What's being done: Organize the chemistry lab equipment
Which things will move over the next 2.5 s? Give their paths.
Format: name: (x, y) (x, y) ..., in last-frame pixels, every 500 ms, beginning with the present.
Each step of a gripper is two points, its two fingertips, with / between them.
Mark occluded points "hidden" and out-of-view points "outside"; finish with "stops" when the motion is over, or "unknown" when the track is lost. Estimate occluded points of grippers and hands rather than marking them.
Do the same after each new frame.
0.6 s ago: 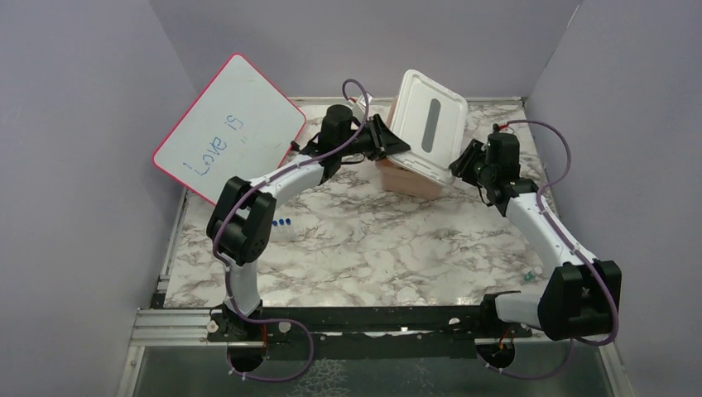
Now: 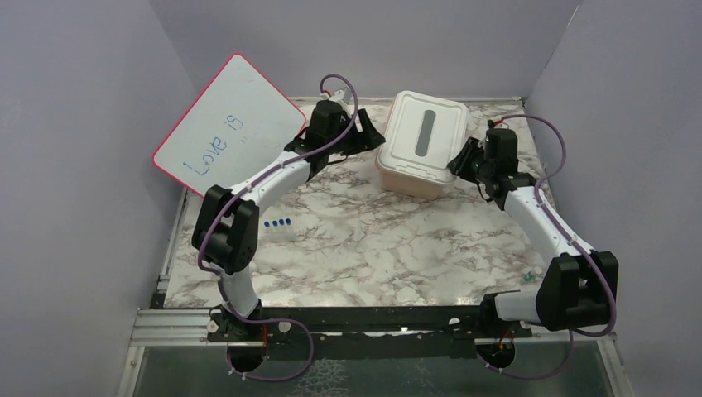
robot's left gripper: (365, 143)/(384, 139) (370, 152)/(382, 150) (368, 149)/(381, 147) (317, 130)/(349, 130) (242, 180)/(281, 180) (198, 191)/(241, 186)
robot's right gripper: (451, 164)/(460, 167) (446, 162)/(457, 166) (449, 161)/(460, 165) (469, 156)/(486, 162) (491, 186)/(523, 197) (508, 188)/(540, 203)

